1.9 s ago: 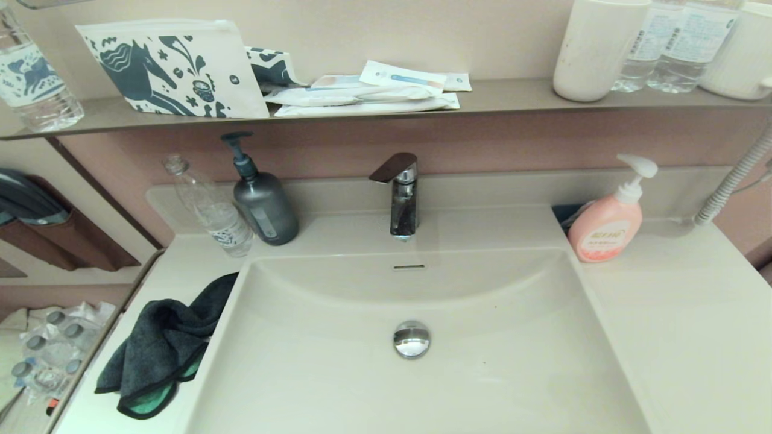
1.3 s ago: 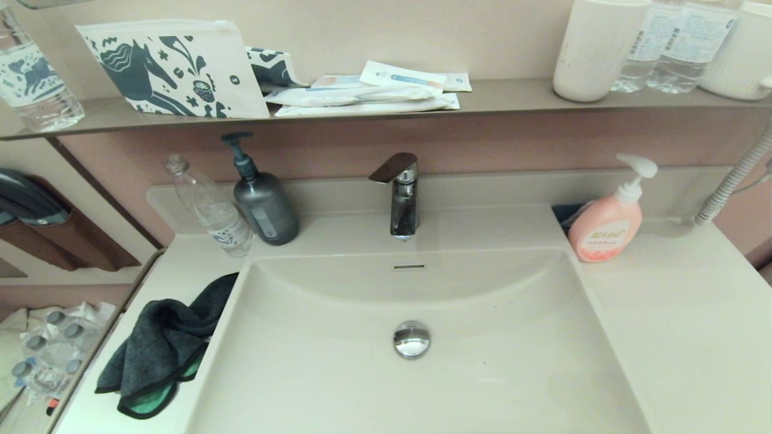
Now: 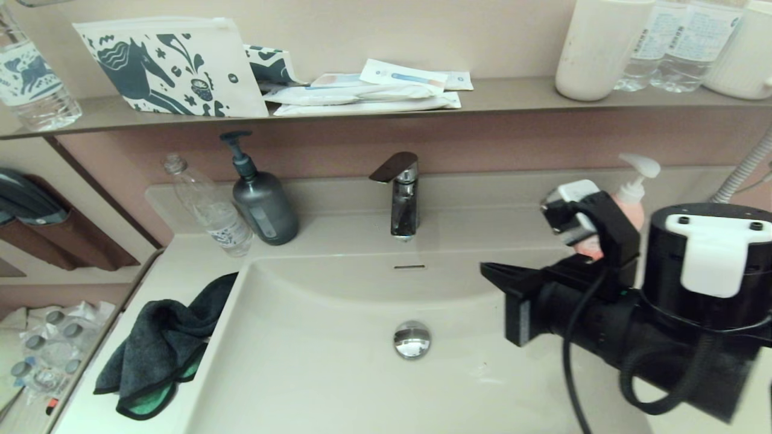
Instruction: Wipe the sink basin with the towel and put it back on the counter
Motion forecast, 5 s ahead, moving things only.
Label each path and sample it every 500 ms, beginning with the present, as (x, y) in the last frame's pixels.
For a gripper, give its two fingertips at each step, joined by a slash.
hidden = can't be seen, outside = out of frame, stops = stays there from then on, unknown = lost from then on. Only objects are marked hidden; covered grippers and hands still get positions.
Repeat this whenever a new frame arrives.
robot's right gripper: (480, 268)/(481, 268) (410, 249)/(411, 248) (380, 216)/(382, 216) (374, 195)/(375, 195) (369, 175)/(370, 175) (374, 162)/(375, 161) (375, 157)/(377, 157) (365, 167)/(366, 167) (385, 138)/(386, 138) (396, 129)/(397, 129) (392, 142)/(393, 142)

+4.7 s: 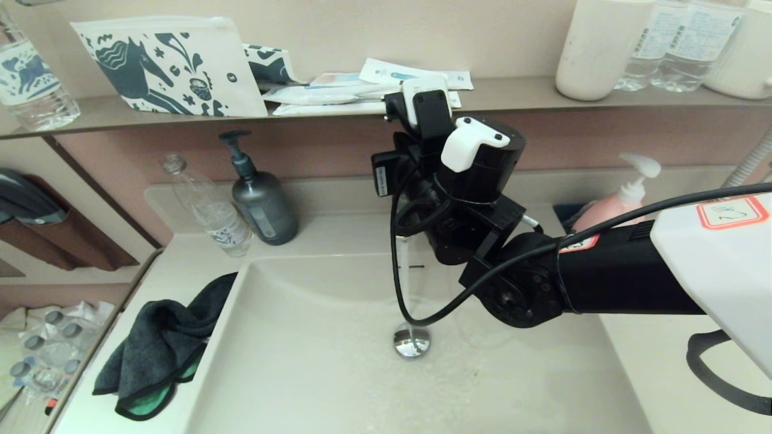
robot's right gripper: (393, 134)/(394, 134) (390, 147)/(391, 147) (390, 163)/(391, 163) (390, 173)/(392, 173) (392, 201)/(393, 200) (432, 225)/(434, 224) (549, 223)/(550, 222) (708, 230)/(709, 230) outside outside outside

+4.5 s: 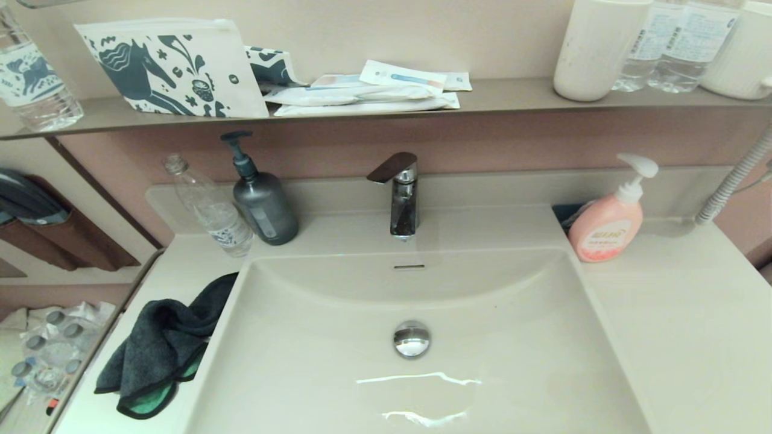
robot's left gripper: outside outside outside outside outside outside outside outside outside outside (67, 404)/(68, 404)

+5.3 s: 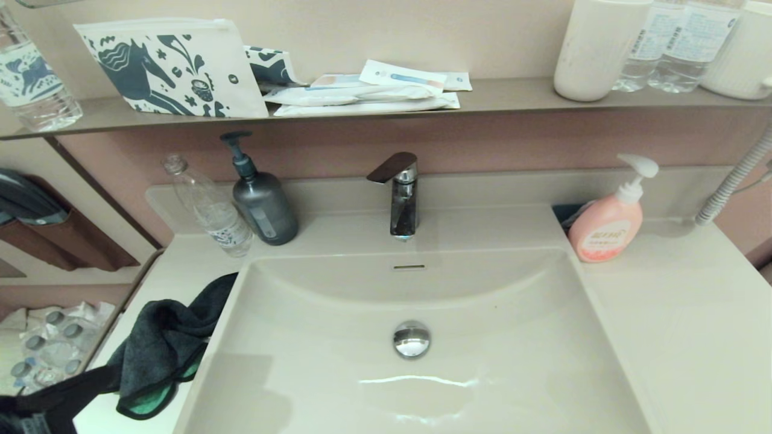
dark gray and green towel: (165, 346) (165, 346) (165, 346) (165, 346) (166, 346) (167, 343) (149, 338) (106, 347) (84, 371) (175, 343) (305, 372)
robot's left gripper: (103, 369)/(109, 369) (98, 350)/(151, 353) (97, 344)/(162, 352) (120, 342)/(182, 350) (144, 333)/(181, 338) (166, 331)/(168, 332) (142, 324)/(144, 324) (85, 317)/(87, 317) (69, 348)/(72, 347) (163, 303)/(165, 303) (302, 346)/(305, 345)

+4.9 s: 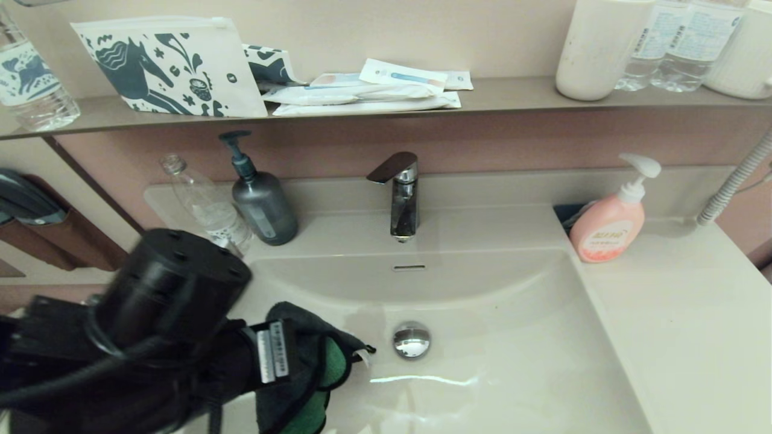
dark gray and green towel: (297, 370) (357, 383) (393, 371) (431, 387) (454, 404) (467, 413) (473, 414) (463, 417) (442, 415) (413, 403) (381, 386)
robot's left gripper: (286, 338)/(289, 337) (380, 368)/(382, 368) (431, 355)/(433, 355) (457, 390)/(459, 390) (480, 402)/(482, 402) (510, 409)/(513, 409) (523, 398)/(525, 398) (505, 403)/(507, 403) (465, 409)/(467, 409) (421, 417)/(423, 417) (378, 406)/(379, 406)

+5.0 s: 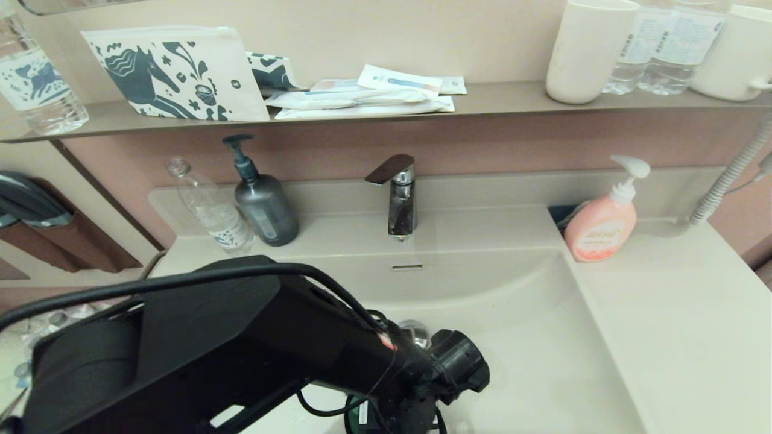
dark gray and green towel: (381, 386) (354, 379) (350, 382) (347, 378) (348, 372) (354, 366) (332, 377) (317, 383) (319, 391) (370, 387) (428, 381)
robot's left gripper: (378, 406)/(379, 406) (344, 400)/(346, 400) (340, 397)/(342, 397) (334, 397)/(336, 397) (368, 385)/(370, 385) (380, 392)/(381, 392) (341, 415)/(343, 415) (327, 406)/(329, 407) (327, 410)/(329, 410) (379, 412)/(381, 412) (450, 395)/(452, 395)

